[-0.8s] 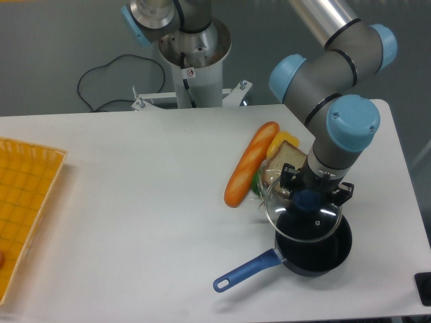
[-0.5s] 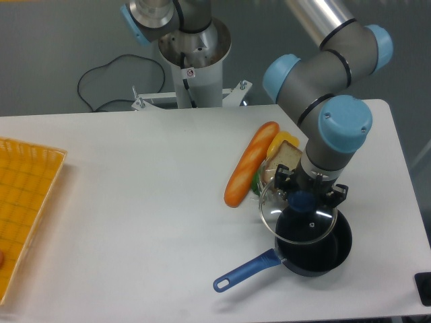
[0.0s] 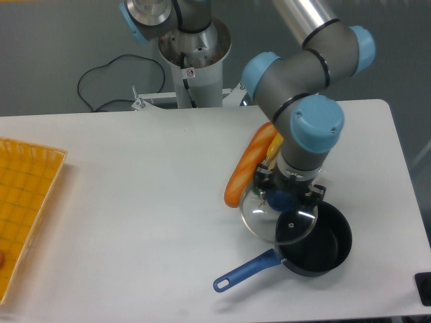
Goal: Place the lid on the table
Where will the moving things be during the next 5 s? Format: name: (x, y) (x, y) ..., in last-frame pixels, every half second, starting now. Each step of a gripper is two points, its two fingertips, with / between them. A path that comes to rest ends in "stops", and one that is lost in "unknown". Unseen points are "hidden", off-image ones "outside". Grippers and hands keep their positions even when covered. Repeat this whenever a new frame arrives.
glass lid with blue knob: (279, 213) (240, 221) (207, 225) (184, 221) (164, 218) (156, 218) (151, 219) (150, 223) stops
gripper: (290, 205)/(275, 199) (250, 212)/(235, 207) (214, 219)/(200, 214) (186, 218)/(172, 212) (166, 214)/(153, 208) (159, 212)/(146, 206) (155, 217)/(142, 211) (155, 221)/(141, 215) stops

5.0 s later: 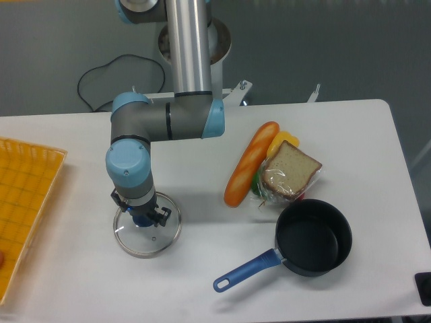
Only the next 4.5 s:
gripper: (153, 222)/(139, 216) (152, 222)/(139, 215) (152, 222)/(138, 216) (153, 222)/(137, 215) (157, 223)/(133, 213) (159, 224)/(130, 210) (160, 228)/(129, 213) (185, 236)/(152, 222) (219, 230)/(190, 208) (265, 225)/(235, 200)

